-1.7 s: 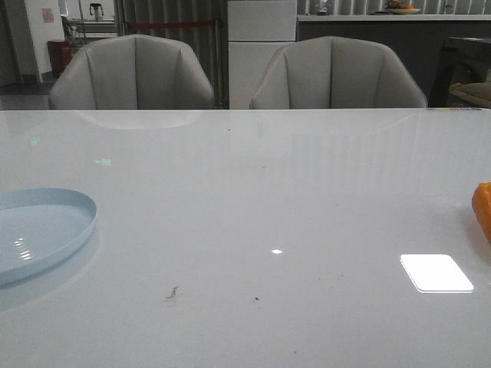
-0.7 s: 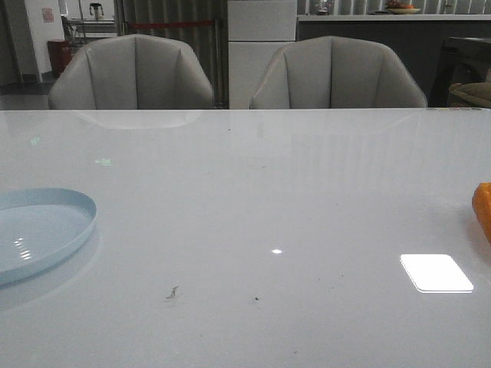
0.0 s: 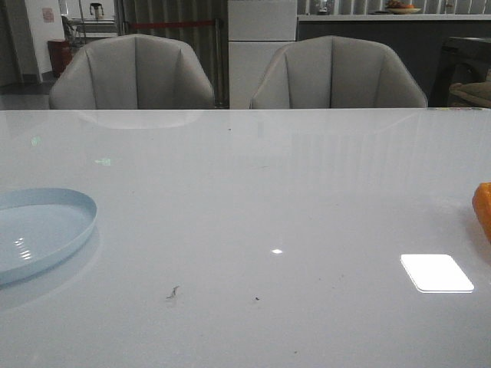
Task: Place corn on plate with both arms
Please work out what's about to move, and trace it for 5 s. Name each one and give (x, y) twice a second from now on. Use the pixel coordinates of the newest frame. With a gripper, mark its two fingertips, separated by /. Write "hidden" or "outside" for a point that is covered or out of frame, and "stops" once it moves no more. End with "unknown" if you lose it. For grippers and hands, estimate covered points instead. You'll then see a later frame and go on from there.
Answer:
light blue plate: (6, 236) (6, 236) (6, 236) (6, 236) (6, 236) (6, 236) (6, 236) (13, 232) (48, 202) (144, 139) (241, 194)
robot's left gripper: outside outside outside outside outside outside outside outside outside (80, 111)/(88, 108) (183, 193)/(191, 191)

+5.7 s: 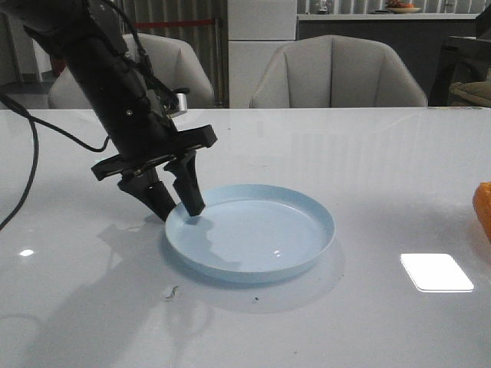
orange corn cob: (489, 216) (489, 216) (489, 216) (489, 216) (489, 216) (489, 216) (489, 216) (489, 216) (489, 208) (420, 147) (321, 127)
robot's left gripper: (177, 231)/(203, 226) (176, 155)/(207, 148) outside outside outside outside stops
robot's right gripper: outside outside outside outside outside outside outside (483, 223)/outside (488, 233)/outside (413, 131)/(454, 136) (268, 138)/(305, 141)

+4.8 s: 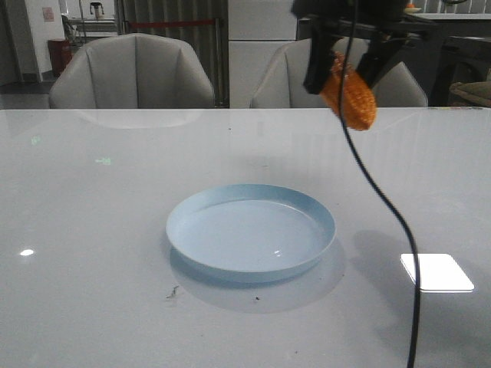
orange corn cob: (348, 92) (279, 181) (279, 198) (275, 210) (267, 215) stops
robot's right gripper: (315, 97)/(352, 102) (242, 190)/(280, 190) (242, 218)/(280, 217) (241, 219)/(280, 218) (228, 169)/(267, 170) (251, 44)/(290, 46) outside outside outside outside outside

